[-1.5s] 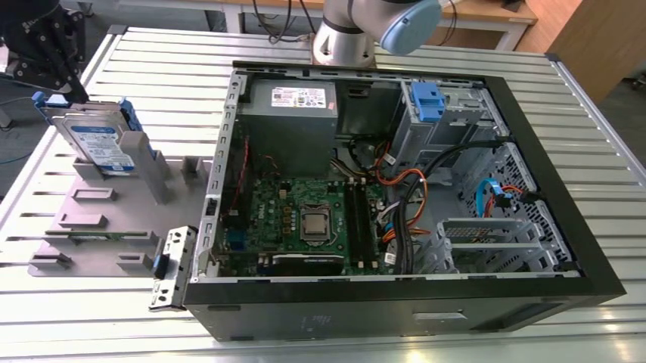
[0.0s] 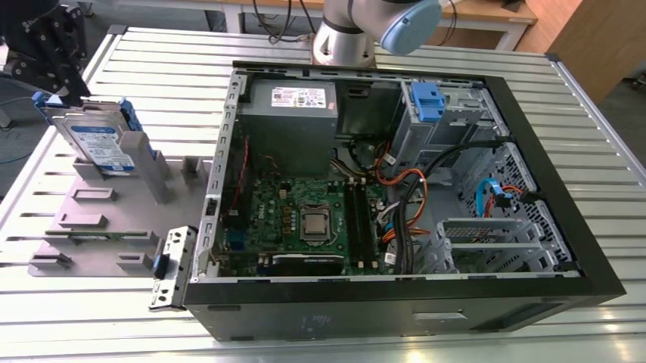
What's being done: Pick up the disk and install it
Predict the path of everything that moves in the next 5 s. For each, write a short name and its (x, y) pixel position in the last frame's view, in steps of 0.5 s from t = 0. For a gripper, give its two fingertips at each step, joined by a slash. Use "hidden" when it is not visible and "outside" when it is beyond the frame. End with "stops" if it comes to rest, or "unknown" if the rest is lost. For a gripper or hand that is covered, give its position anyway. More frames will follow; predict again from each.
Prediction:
black robot gripper: (75, 106)/(84, 96) (70, 110)/(87, 90) (69, 111)/(88, 89) (69, 111)/(88, 89) (69, 111)/(88, 89) (69, 112)/(88, 89) (72, 116)/(91, 93) (75, 121)/(94, 97) (78, 124)/(96, 101) stops

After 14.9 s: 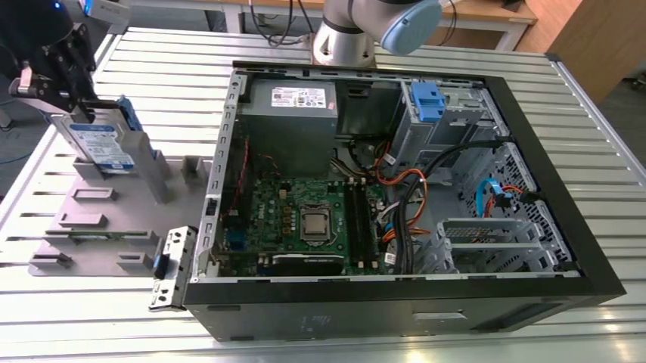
hard disk in blue caddy: (95, 133) (94, 131) (94, 130) (93, 130) (92, 128) (89, 122) (85, 115) (81, 106) (76, 96) (71, 85) (68, 78)
black robot gripper: (85, 123)/(93, 112) (84, 121)/(92, 110) (83, 120)/(91, 109) (82, 120)/(90, 108) (81, 118)/(89, 107) (76, 111)/(84, 100) (71, 102)/(79, 91) (64, 91)/(73, 80) (56, 79)/(65, 68) (47, 67)/(56, 56) (40, 57)/(50, 46)

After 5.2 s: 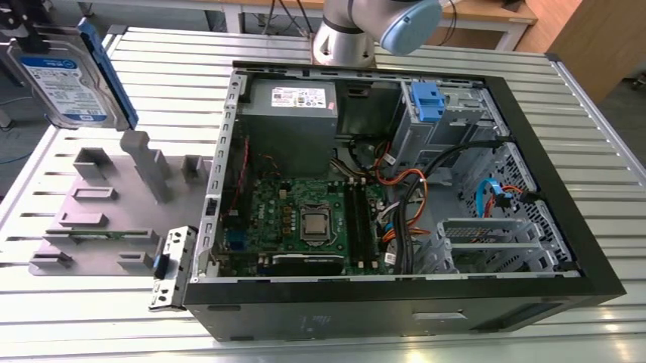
hard disk in blue caddy: (67, 75) (65, 71) (63, 68) (61, 65) (56, 56) (50, 47) (45, 38) (40, 28) (35, 19) (30, 9) (26, 2)
black robot gripper: (37, 53)/(47, 42) (35, 49)/(45, 38) (32, 45)/(42, 34) (29, 41)/(39, 30) (22, 30)/(32, 19) (16, 21)/(26, 10) outside outside outside outside outside

